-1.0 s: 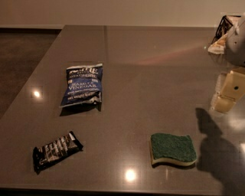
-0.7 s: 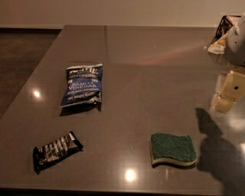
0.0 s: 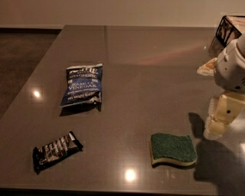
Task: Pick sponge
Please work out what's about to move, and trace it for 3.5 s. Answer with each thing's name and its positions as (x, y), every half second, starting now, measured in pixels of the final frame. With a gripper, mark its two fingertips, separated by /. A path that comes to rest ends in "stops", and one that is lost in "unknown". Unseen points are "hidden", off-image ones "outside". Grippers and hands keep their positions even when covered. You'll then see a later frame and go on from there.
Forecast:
green and yellow sponge: (173, 150) (173, 150) (173, 150) (173, 150) (173, 150) (171, 144) (172, 127) (173, 112)
robot gripper: (198, 72)/(210, 137) (185, 93)/(200, 161) (176, 103)/(193, 172) (171, 115)/(185, 175) (167, 130)/(180, 174) (168, 127)/(176, 160) (170, 112)/(176, 140) (171, 97)/(178, 126)

